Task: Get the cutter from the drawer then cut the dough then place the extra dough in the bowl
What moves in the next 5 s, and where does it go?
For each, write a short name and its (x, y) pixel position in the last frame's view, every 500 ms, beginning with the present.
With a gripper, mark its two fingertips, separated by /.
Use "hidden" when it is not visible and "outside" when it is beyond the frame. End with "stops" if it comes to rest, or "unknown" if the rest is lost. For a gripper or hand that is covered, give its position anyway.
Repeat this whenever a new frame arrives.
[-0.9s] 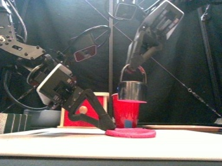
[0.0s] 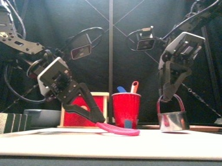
pink dough ring: (118, 130) (116, 126) (112, 131) (112, 131) (112, 131) (111, 131) (111, 131) (96, 88) (75, 72) (56, 79) (45, 96)
robot's left gripper: (94, 113)/(94, 112) (95, 102)/(97, 99) (97, 99)/(99, 96) (97, 115)/(98, 114) (99, 123)/(99, 123) (98, 125)/(97, 125) (99, 124)/(98, 124) (91, 79)/(89, 73) (71, 59)/(72, 54) (45, 79)/(47, 76) (40, 87)/(42, 84)
robot's right gripper: (167, 92)/(163, 94) (166, 86)/(156, 92) (157, 82)/(149, 88) (154, 80)/(146, 87) (155, 82)/(147, 89) (155, 83)/(147, 90) (155, 84)/(147, 91) (155, 84)/(147, 91) (155, 84)/(147, 91) (155, 87)/(147, 93) (153, 85)/(145, 92)

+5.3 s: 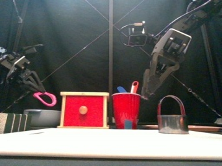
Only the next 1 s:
robot's left gripper: (40, 89)/(43, 85) (42, 87)/(45, 82) (53, 70)/(54, 62)
robot's right gripper: (152, 85)/(145, 91) (148, 82)/(142, 89) (171, 85)/(161, 92)

